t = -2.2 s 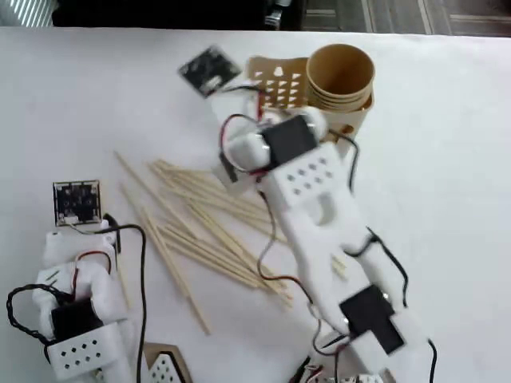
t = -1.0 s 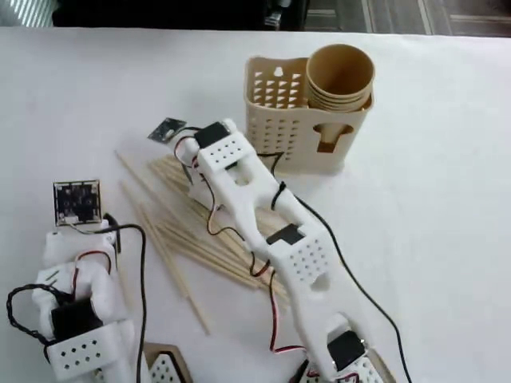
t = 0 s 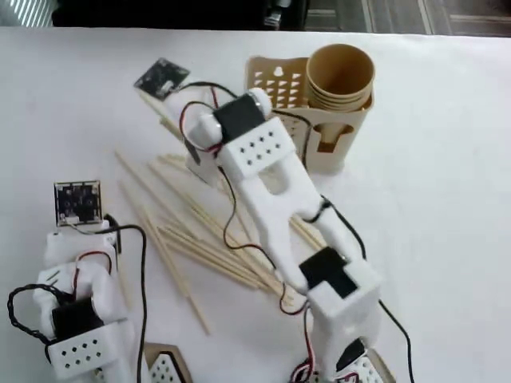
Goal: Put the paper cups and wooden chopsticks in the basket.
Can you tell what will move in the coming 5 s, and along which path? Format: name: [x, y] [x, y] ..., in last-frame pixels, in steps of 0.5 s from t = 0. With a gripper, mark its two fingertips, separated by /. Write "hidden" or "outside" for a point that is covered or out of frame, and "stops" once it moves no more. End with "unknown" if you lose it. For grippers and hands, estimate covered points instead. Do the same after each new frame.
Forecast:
wooden chopstick: [190, 142] [224, 102] [257, 62] [284, 34] [285, 49] [272, 77] [264, 94] stops
wooden chopstick: [209, 166] [235, 124] [262, 82] [283, 50] [284, 62] [274, 82] [268, 94] stops
wooden chopstick: [157, 195] [157, 195] [157, 195] [157, 195] [157, 195] [157, 195] [157, 195] [157, 195] [157, 195] [164, 194] [172, 192]
wooden chopstick: [176, 271] [176, 271] [176, 271] [176, 271] [176, 271] [176, 271] [176, 271] [176, 271] [176, 271] [165, 272] [151, 274]
wooden chopstick: [200, 177] [196, 184] [192, 191] [189, 196] stops
left gripper: [98, 259]/[108, 258] [98, 259]/[107, 258] [98, 259]/[107, 258] [98, 259]/[107, 257] [100, 258]/[109, 256] [100, 258]/[109, 256] [101, 251]/[114, 249] [104, 234]/[124, 233] [107, 217]/[135, 216] [121, 219]/[148, 218] [139, 225]/[161, 226]
right gripper: [209, 165]/[216, 160] [235, 113]/[242, 109] [261, 61]/[267, 59] [281, 26]/[288, 24] [282, 54]/[289, 53] [289, 95]/[309, 92] [297, 138]/[324, 133] [305, 183]/[330, 178] [313, 229]/[337, 224] [317, 237]/[341, 233] [320, 236]/[343, 232]

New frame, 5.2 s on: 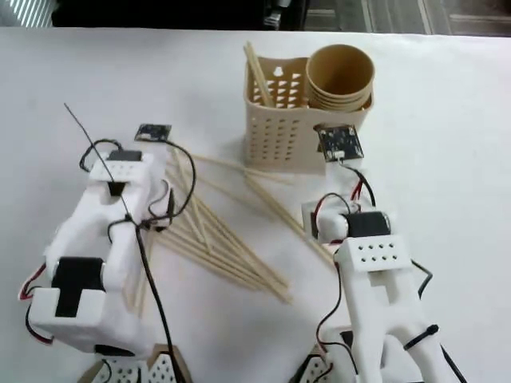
wooden chopstick: [147, 243] [145, 242] [145, 242] [145, 242] [145, 240] [146, 237] [149, 204] [168, 139] [217, 68] [258, 45] [274, 68]
wooden chopstick: [176, 191] [177, 191] [177, 191] [177, 191] [176, 192] [179, 194] [166, 195] [150, 196] [151, 196] hidden hidden
wooden chopstick: [145, 275] [159, 275] [161, 275] [161, 275] [157, 275] [150, 270] [152, 259] [158, 246] [161, 239] stops
left gripper: [145, 227]/[166, 229] [161, 209]/[172, 211] [154, 209]/[168, 211] [146, 215]/[169, 219] [149, 219]/[163, 221] [157, 214]/[164, 216] [159, 182]/[166, 184] [173, 121]/[180, 123] [219, 50]/[226, 53] [239, 35]/[249, 38] [203, 83]/[218, 87]

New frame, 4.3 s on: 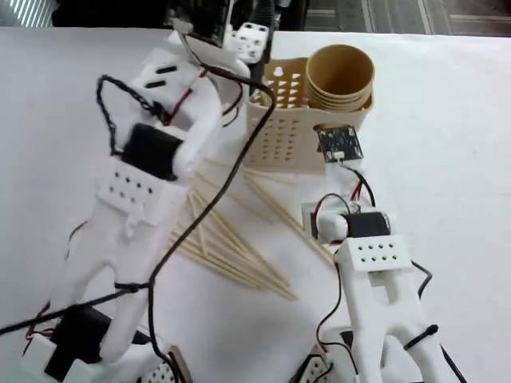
wooden chopstick: [252, 36] [268, 59] [283, 82] [292, 96] stops
wooden chopstick: hidden hidden hidden [151, 196] [151, 196] [151, 196] [155, 159] [166, 114] [238, 44] [279, 27] [288, 65]
left gripper: [254, 16]/[261, 18] [218, 64]/[230, 67] [181, 112]/[199, 116] [155, 158]/[179, 162] [133, 185]/[157, 188] [136, 190]/[157, 191] [148, 152]/[161, 154] [167, 106]/[173, 108] [238, 34]/[245, 36] [279, 14]/[286, 16] [274, 28]/[288, 32]

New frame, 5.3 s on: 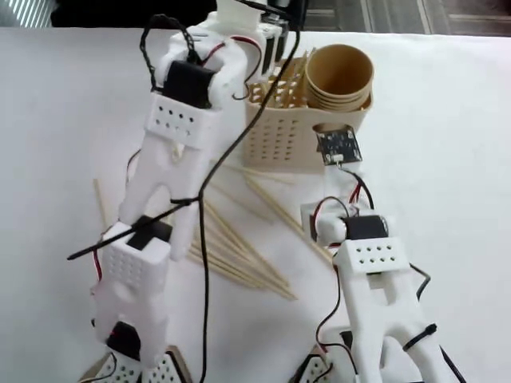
wooden chopstick: [161, 239] [161, 239] [161, 239] [161, 239] [160, 240] [160, 241] [159, 241] [158, 230] [154, 199] [169, 146] [221, 73]
wooden chopstick: [190, 199] [190, 199] [190, 199] [190, 199] [187, 198] [184, 196] [182, 195] [181, 182] [172, 135] [184, 72] [238, 23]
left gripper: [265, 40]/[284, 45] [214, 57]/[231, 64] [153, 117]/[171, 120] [153, 170]/[170, 176] [161, 184]/[175, 188] [169, 198]/[180, 201] [176, 208]/[184, 211] [175, 196]/[181, 198] [167, 159]/[174, 161] [179, 100]/[185, 101] [232, 30]/[239, 32]

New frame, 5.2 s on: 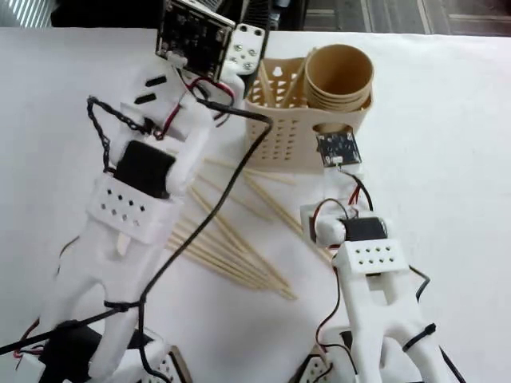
wooden chopstick: [241, 44] [266, 47] [280, 73] [287, 93] stops
wooden chopstick: [259, 4] [277, 11] [287, 57] [291, 91] stops
wooden chopstick: [240, 238] [240, 238] [240, 238] [240, 238] [240, 238] [240, 238] [240, 238] [240, 238] [238, 234] [236, 227] [235, 196]
left gripper: [254, 2]/[261, 4] [272, 10]/[279, 12] [246, 19]/[266, 21] [188, 50]/[210, 51] [121, 115]/[130, 116] [107, 195]/[117, 195] [98, 245]/[107, 243] [94, 248]/[104, 246] stops
right gripper: [320, 239]/[343, 236] [320, 239]/[343, 236] [320, 239]/[343, 236] [320, 239]/[343, 236] [313, 238]/[335, 234] [279, 233]/[299, 223] [247, 230]/[266, 217] [219, 230]/[235, 216] [209, 224]/[222, 212] [211, 213]/[221, 205] [216, 181]/[222, 175]

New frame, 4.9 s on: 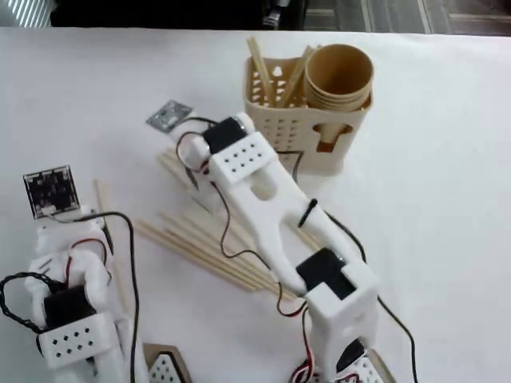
wooden chopstick: [235, 222] [237, 93] [281, 20] [286, 44] [267, 80] [255, 102] stops
wooden chopstick: [294, 221] [294, 221] [294, 221] [294, 221] [294, 221] [294, 221] [294, 221] [294, 222] [290, 226] [282, 225] [268, 192]
wooden chopstick: [296, 230] [296, 230] [296, 230] [296, 230] [296, 230] [296, 230] [296, 230] [296, 230] [293, 232] [286, 230] [272, 199]
right gripper: [213, 205]/[220, 199] [226, 83]/[234, 79] [276, 4]/[283, 2] [283, 24]/[291, 22] [266, 115]/[282, 108] [262, 193]/[282, 183] [280, 227]/[298, 215] [292, 240]/[308, 228] [293, 238]/[304, 229] [293, 235]/[298, 229] [281, 209]/[287, 204]

